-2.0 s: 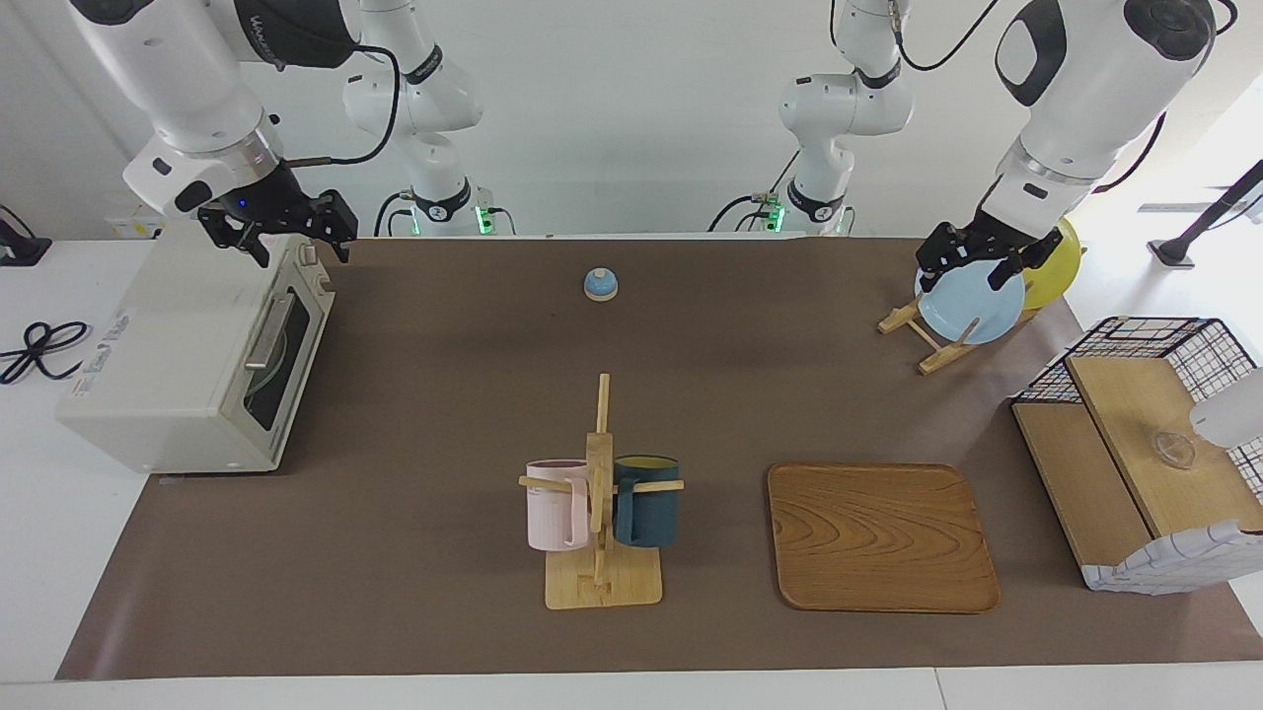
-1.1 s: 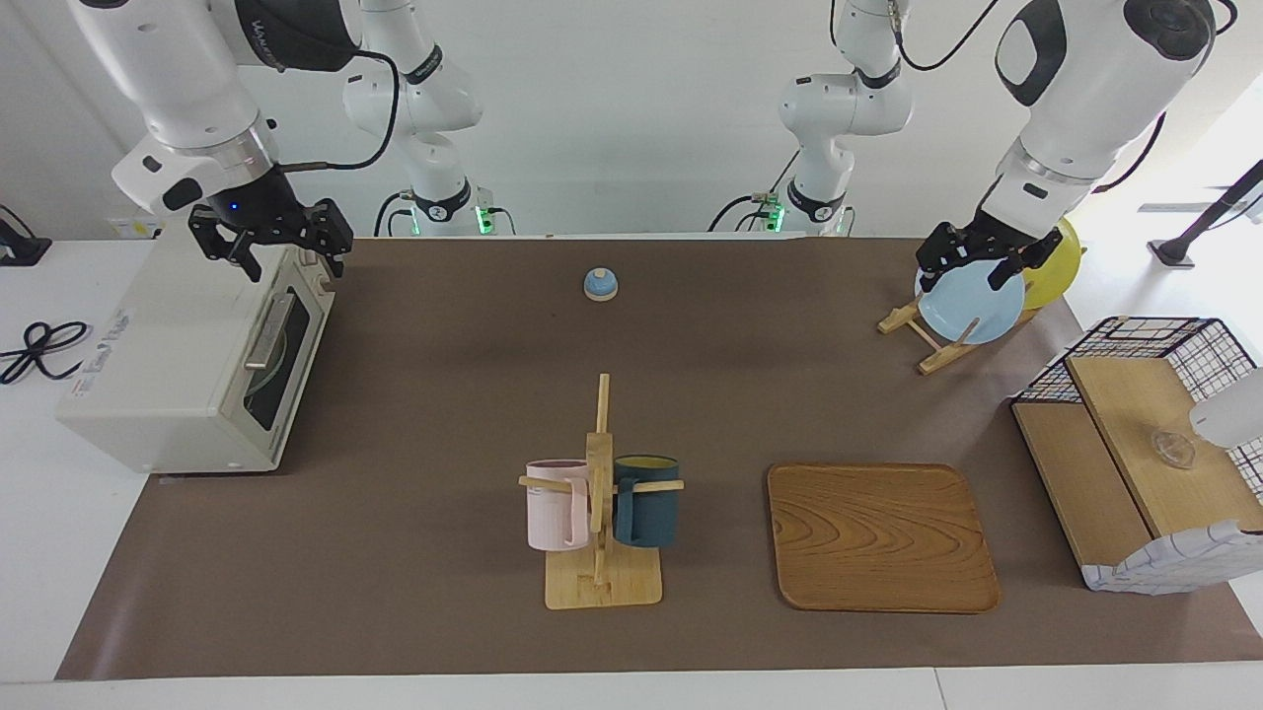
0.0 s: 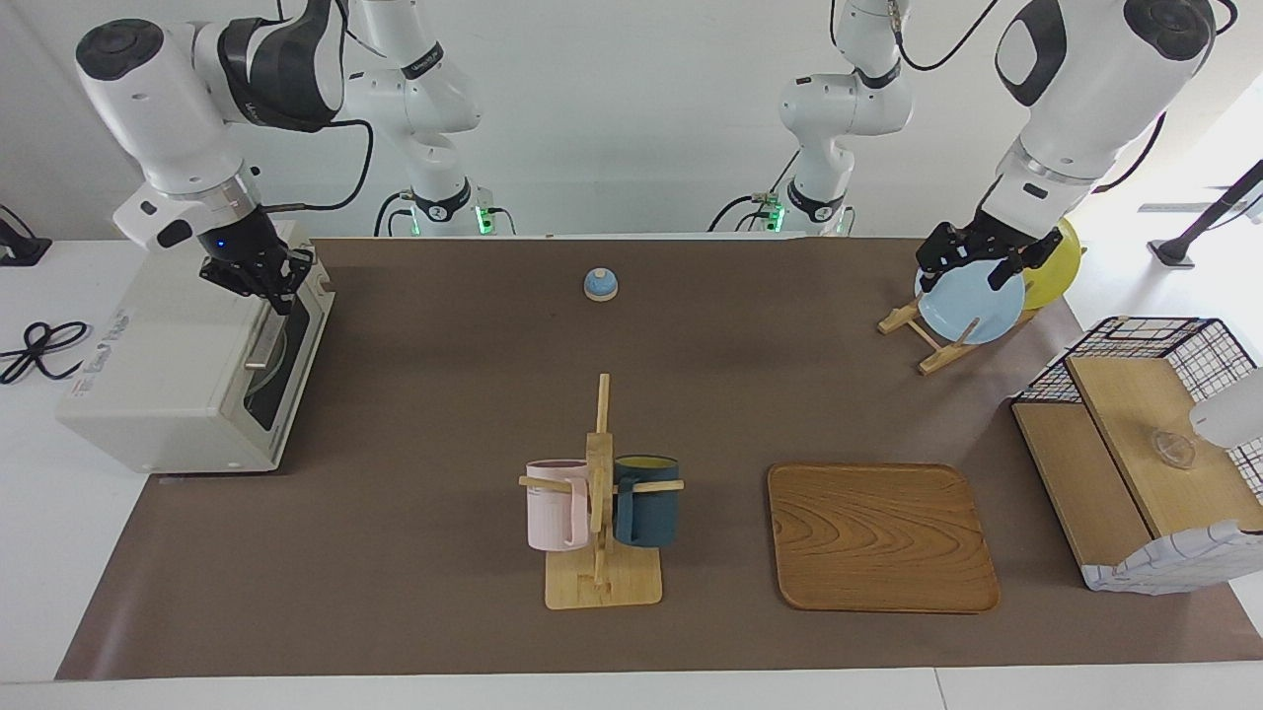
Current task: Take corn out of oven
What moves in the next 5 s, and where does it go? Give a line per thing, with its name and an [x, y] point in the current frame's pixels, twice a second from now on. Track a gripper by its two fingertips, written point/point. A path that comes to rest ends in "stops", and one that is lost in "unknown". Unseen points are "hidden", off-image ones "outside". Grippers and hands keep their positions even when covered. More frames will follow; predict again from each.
toaster oven door: [288, 361] [288, 361] [288, 361] [292, 361] [304, 363] [327, 370] [339, 379] [345, 389] stops
robot's right gripper: [284, 310]/[284, 310] [271, 326]/[271, 326] [267, 338]/[267, 338] [271, 339]/[272, 339] [329, 353]/[329, 353] [379, 384]/[380, 384] [397, 401]/[397, 401] [409, 407]/[410, 407] [413, 388]/[434, 388] [356, 357]/[375, 358] [335, 361]/[354, 362]

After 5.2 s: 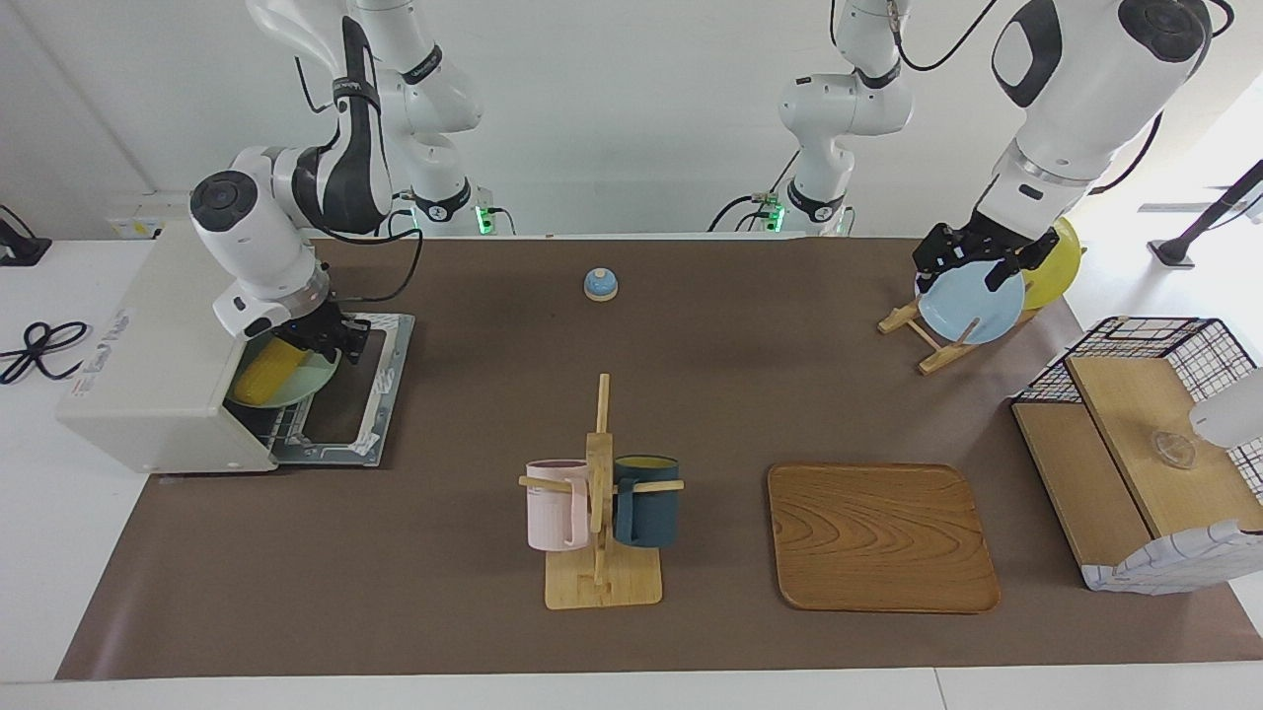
pale green plate: [282, 359] [282, 359] [281, 360] [325, 364] [403, 369] [503, 376] [592, 386] [603, 393] stops
yellow corn cob: [278, 357] [278, 357] [278, 359] [318, 360] [388, 359] [486, 365] [580, 374] [596, 388] stops
robot's left gripper: [930, 287]/[993, 284] [930, 287]/[993, 285] [929, 290]/[992, 287] [930, 294]/[992, 289] [930, 295]/[991, 289] [928, 297]/[990, 291] [929, 299]/[990, 293] [929, 298]/[991, 293] [875, 308]/[938, 308] [744, 325]/[803, 335] [633, 351]/[687, 364]
robot's right gripper: [334, 359]/[354, 360] [325, 362]/[349, 363] [334, 363]/[343, 364] [352, 359]/[355, 359] [457, 354]/[459, 354] [595, 373]/[596, 373] [648, 386]/[650, 386] [641, 392]/[661, 394] [482, 398]/[485, 399] [442, 391]/[442, 391] [409, 390]/[410, 390]

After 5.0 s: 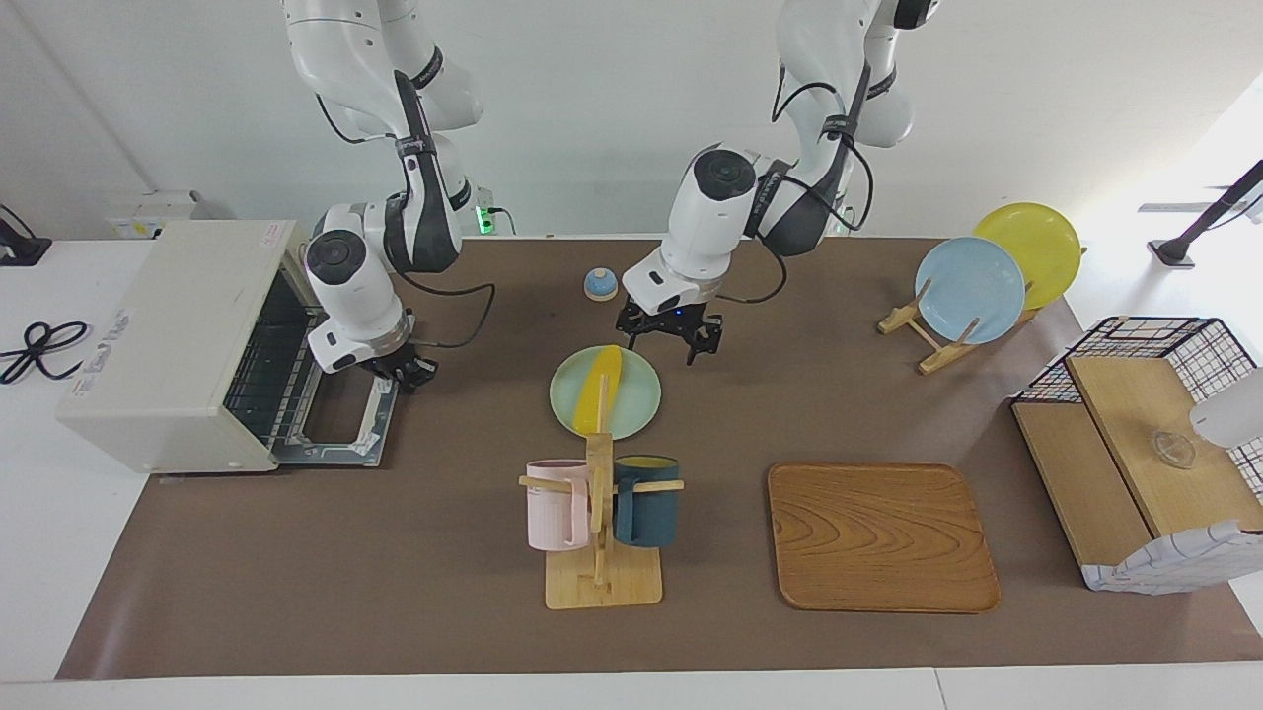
toaster oven door: [345, 389] [341, 383] [319, 372] [288, 361] stops
yellow corn cob: [598, 391] [598, 391] [598, 391] [602, 391] [635, 398] [759, 416] [847, 456] [890, 522] stops
robot's left gripper: [635, 351]/[689, 363] [594, 391]/[646, 404] [580, 393]/[631, 407] [581, 394]/[625, 407] [615, 403]/[647, 409] [763, 433]/[797, 432] [865, 507]/[898, 505] [879, 540]/[911, 538] [879, 536]/[930, 533] [943, 431]/[1003, 426] [968, 274]/[1032, 268]
robot's right gripper: [409, 390]/[410, 390] [398, 385]/[399, 385] [314, 338]/[315, 339] [265, 331]/[266, 331] [278, 275]/[286, 276] [292, 250]/[336, 252] [283, 244]/[359, 246] [287, 243]/[364, 243] [280, 243]/[356, 244] [268, 262]/[343, 264] [261, 265]/[335, 267]

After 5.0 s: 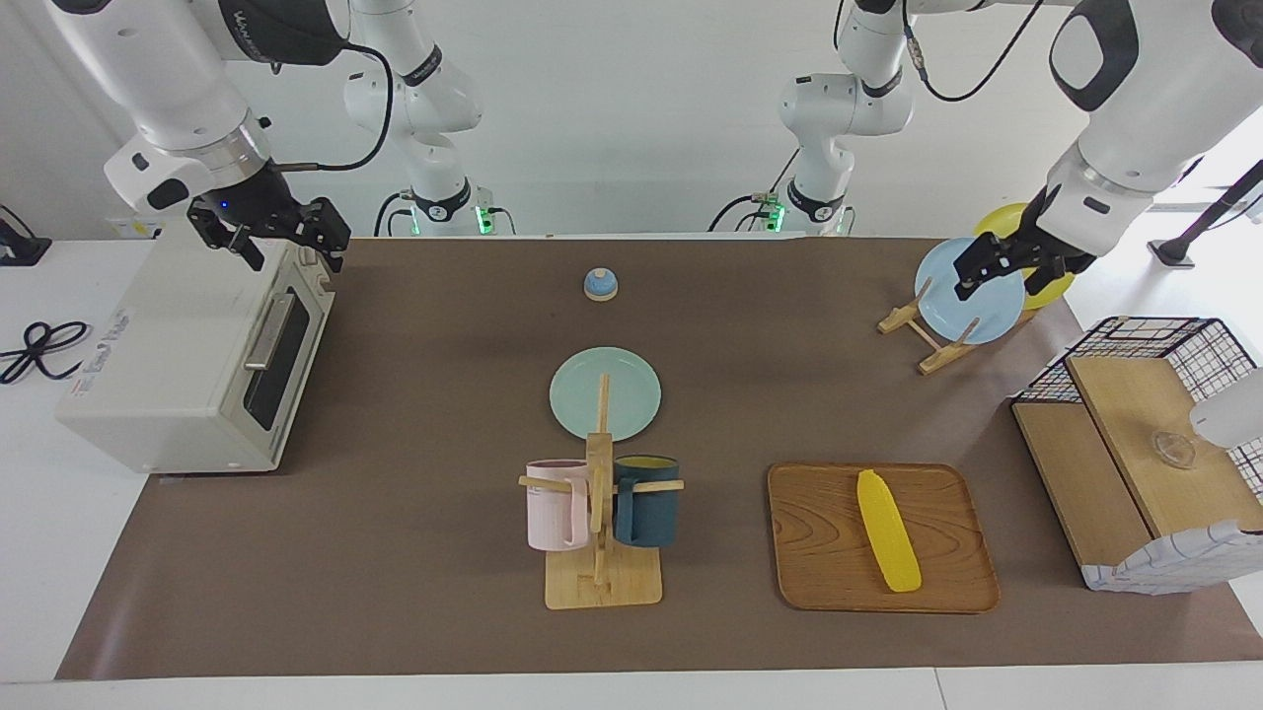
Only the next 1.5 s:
robot's left gripper: [968, 276]/[1032, 270] [971, 237]/[1035, 232] [955, 235]/[1018, 230] [951, 240]/[1015, 236]

